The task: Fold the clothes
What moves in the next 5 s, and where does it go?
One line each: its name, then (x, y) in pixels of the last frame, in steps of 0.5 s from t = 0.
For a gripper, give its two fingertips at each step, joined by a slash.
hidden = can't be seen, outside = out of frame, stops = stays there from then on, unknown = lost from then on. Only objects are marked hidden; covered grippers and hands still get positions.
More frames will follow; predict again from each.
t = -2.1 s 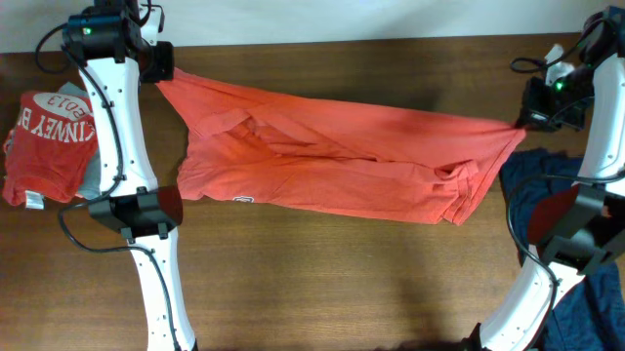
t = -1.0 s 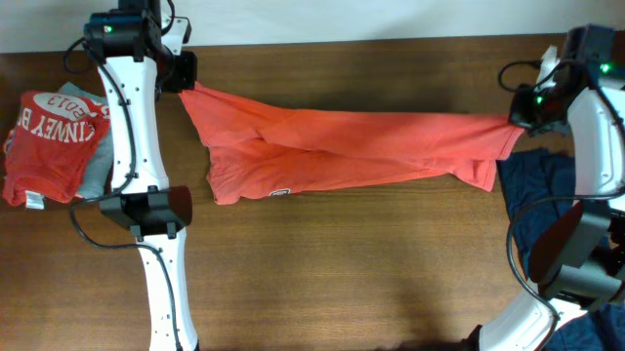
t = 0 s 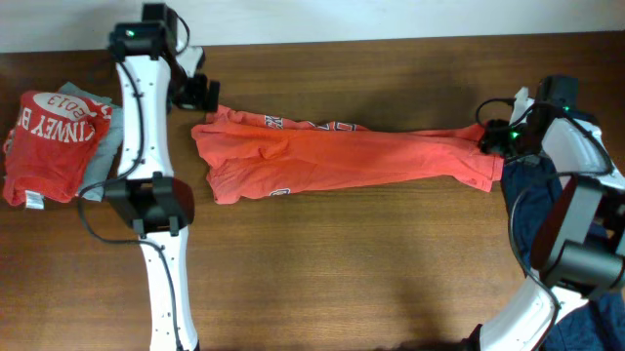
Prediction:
orange-red T-shirt with white lettering: (330, 156) (325, 156) (350, 157) (344, 156) (333, 157) (332, 158) (334, 158) (341, 158) (349, 159) (319, 155) (280, 148)
robot's left gripper: (175, 108)/(217, 111) (135, 59)/(189, 64) (130, 59)/(184, 64) (129, 58)/(183, 62) (129, 56)/(183, 61) (132, 55)/(186, 60) (185, 95)/(225, 94) (228, 146)/(254, 137) (266, 151)/(277, 148) (259, 153)/(260, 153) (211, 126)/(212, 125)
robot's right gripper: (480, 144)/(506, 152) (466, 156)/(475, 159) (493, 153)/(494, 154) (464, 130)/(465, 130) (362, 150)/(380, 147) (336, 147)/(358, 143) (390, 131)/(418, 132) (453, 119)/(484, 127) stops

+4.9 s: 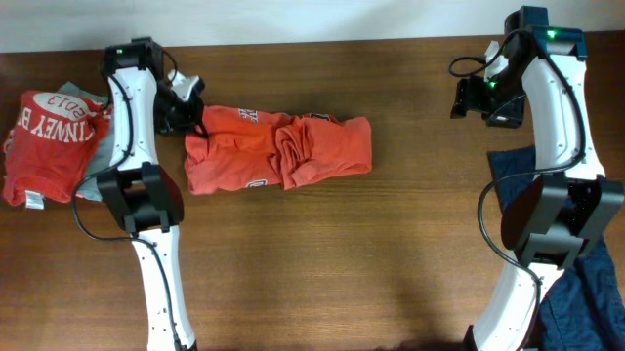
orange-red T-shirt with white lettering: (276, 149) (293, 143) (317, 128) (347, 136) (352, 139) (351, 140) (352, 141) (353, 142) (358, 145) (383, 157) (394, 166)
robot's left gripper: (207, 136)/(208, 136) (263, 113)/(264, 113) (297, 85)/(298, 86) (346, 107)/(380, 130) (305, 81)/(345, 99) (195, 51)/(241, 53) (192, 53)/(239, 54) (192, 55)/(239, 57) stops
robot's right gripper: (452, 115)/(486, 123) (452, 115)/(486, 123) (452, 115)/(486, 123) (452, 116)/(486, 123) (444, 112)/(474, 122) (349, 113)/(378, 119) (349, 127)/(369, 132) (363, 136)/(365, 136) (386, 142)/(386, 142) (416, 155)/(416, 155) (418, 178)/(438, 184)

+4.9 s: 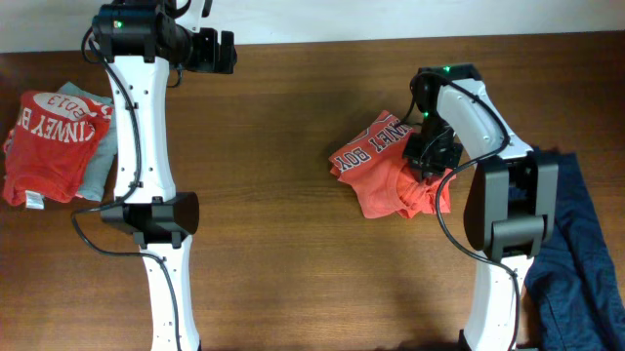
orange-red T-shirt with white lettering: (394, 166) (394, 166) (394, 166) (394, 166) (392, 165) (390, 164) (314, 143) (190, 108) (115, 88) hidden hidden
robot's left gripper: (188, 57)/(235, 59) (188, 57)/(235, 59) (279, 83)/(317, 101) (398, 162)/(422, 198) (420, 163)/(447, 195) (404, 170)/(428, 201) (395, 175)/(398, 179) (231, 47)/(238, 52) (84, 59)/(95, 60) (45, 78)/(56, 78) (15, 107)/(26, 103)
robot's right gripper: (421, 180)/(431, 183) (416, 152)/(453, 163) (486, 123)/(520, 142) (534, 129)/(566, 155) (533, 126)/(563, 152) (531, 124)/(561, 151) (531, 125)/(561, 151) (530, 125)/(560, 151) (523, 124)/(554, 149) (519, 123)/(549, 148) (517, 127)/(548, 152)

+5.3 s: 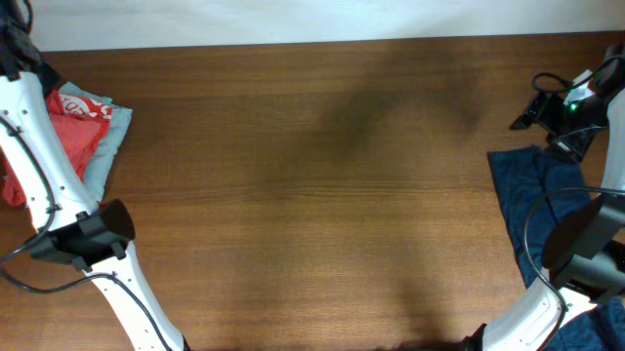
orange-red T-shirt with white lettering: (44, 132) (22, 116) (7, 100) (36, 73) (32, 56) (40, 104) (56, 131) stops
robot's left gripper: (17, 109)/(25, 102) outside outside (39, 53)/(47, 61) (11, 58)/(18, 67) (26, 97)/(32, 105) (54, 128)/(78, 164) (72, 117)/(101, 141) (184, 64)/(206, 92) (324, 38)/(355, 75) (317, 37)/(355, 69)
robot's right gripper: (510, 127)/(542, 151) (509, 125)/(540, 149) (508, 127)/(540, 151) (508, 129)/(540, 153) (508, 136)/(541, 160) (508, 137)/(541, 161) (509, 135)/(541, 159) (509, 135)/(541, 159) (529, 105)/(568, 127) (473, 72)/(527, 79) (455, 74)/(508, 77)

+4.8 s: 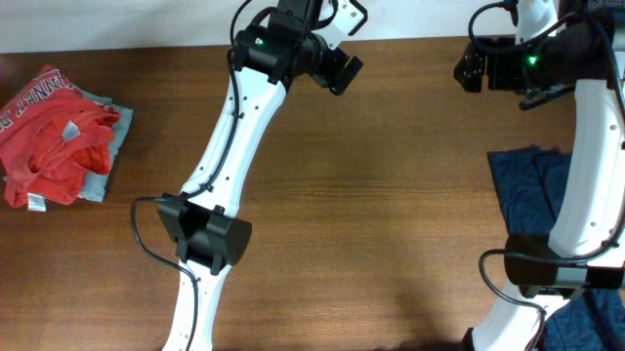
robot's left gripper: (320, 37)/(356, 70) (317, 37)/(354, 69) (317, 36)/(354, 68) (317, 36)/(354, 68) (316, 36)/(354, 68) (316, 36)/(354, 68) (316, 36)/(353, 68) (313, 19)/(353, 52) (238, 37)/(288, 69) (195, 141)/(247, 162) (164, 202)/(218, 209)
robot's right gripper: (455, 74)/(509, 77) (454, 74)/(508, 77) (527, 58)/(617, 47) (459, 185)/(522, 175) (437, 216)/(490, 208) stops

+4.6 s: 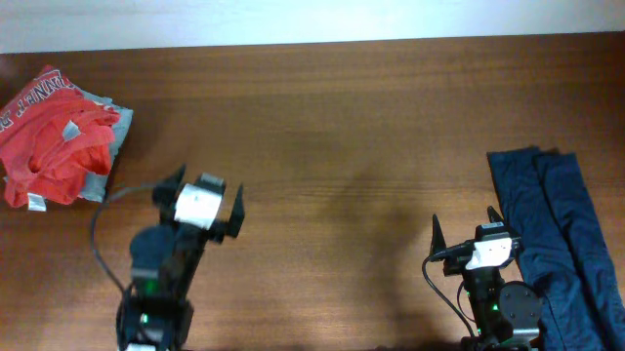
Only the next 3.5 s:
robot's left gripper: (184, 169)/(237, 186) (161, 209)/(215, 214) (160, 222)/(212, 226) stops

